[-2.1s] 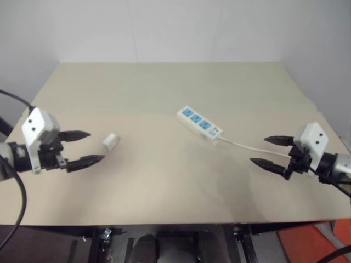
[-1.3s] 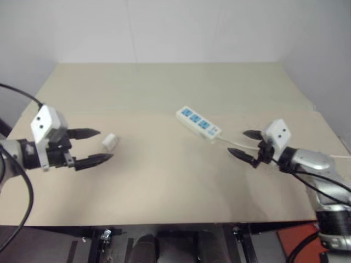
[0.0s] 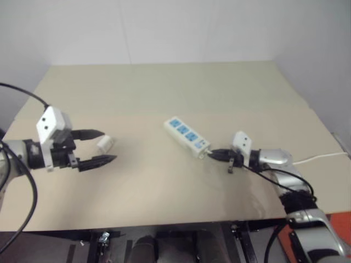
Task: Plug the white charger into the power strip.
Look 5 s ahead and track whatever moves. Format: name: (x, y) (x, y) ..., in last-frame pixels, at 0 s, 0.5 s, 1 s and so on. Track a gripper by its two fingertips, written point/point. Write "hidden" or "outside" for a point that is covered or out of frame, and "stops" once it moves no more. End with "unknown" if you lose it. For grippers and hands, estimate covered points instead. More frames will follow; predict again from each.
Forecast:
white power strip with blue sockets: (187, 137) (174, 158) (174, 158) (174, 158) (174, 158) (173, 159) (171, 161) (168, 162) stops
white charger: (106, 144) (106, 144) (106, 144) (106, 144) (106, 144) (106, 144) (104, 145) (101, 145) (98, 146) stops
left gripper: (105, 134)/(117, 156) (106, 135)/(118, 157) (108, 134)/(119, 157) (109, 134)/(120, 157) (110, 136)/(121, 158) (110, 136)/(121, 158) (110, 136)/(121, 158) (88, 119)/(99, 141) (76, 114)/(101, 119) (84, 137)/(105, 144) (89, 140)/(110, 146)
right gripper: (210, 151)/(207, 155) (203, 162)/(202, 170) (210, 155)/(206, 176) (207, 150)/(198, 169) (194, 155)/(184, 173) (190, 155)/(179, 173) (189, 156)/(179, 174) (186, 156)/(177, 174) stops

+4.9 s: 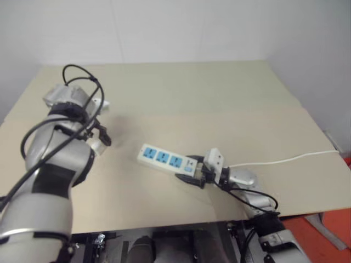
white power strip with blue sockets: (167, 161) (168, 161) (168, 167) (168, 172) (167, 178) (166, 178) (165, 178) (165, 178) (165, 178) (162, 178) (160, 179)
white charger: (98, 146) (98, 146) (120, 130) (142, 114) (165, 118) (170, 140) (176, 162) (177, 169) (179, 172) (174, 173) (168, 175)
left gripper: (89, 139)/(110, 146) (92, 142)/(110, 149) (118, 126)/(131, 133) (144, 110)/(151, 117) (169, 113)/(173, 122) (175, 136)/(178, 145) (181, 158)/(183, 168) (182, 165)/(184, 175) (183, 168)/(184, 178) (178, 168)/(179, 179) (172, 170)/(173, 180)
right gripper: (185, 157)/(174, 174) (185, 157)/(175, 175) (185, 161)/(177, 180) (185, 165)/(179, 186) (184, 168)/(179, 190) (184, 168)/(178, 190) (183, 167)/(177, 190) (183, 167)/(177, 190) (183, 167)/(177, 190) (180, 167)/(174, 190) (177, 168)/(172, 190)

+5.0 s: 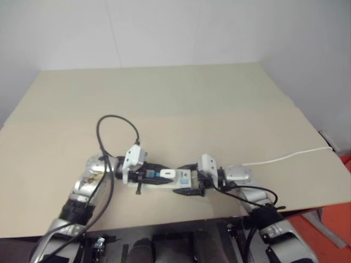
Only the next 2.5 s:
white power strip with blue sockets: (160, 179) (161, 179) (163, 179) (164, 179) (169, 175) (171, 175)
white charger: (168, 175) (169, 175) (171, 175) (173, 176) (179, 173) (182, 173)
left gripper: (172, 170)/(173, 180) (171, 168)/(172, 183) (169, 166)/(170, 186) (168, 164)/(168, 188) (152, 155)/(155, 177) (119, 148)/(121, 173)
right gripper: (177, 168)/(172, 190) (178, 168)/(173, 190) (179, 168)/(174, 190) (180, 168)/(175, 190) (191, 164)/(190, 186) (240, 151)/(234, 175)

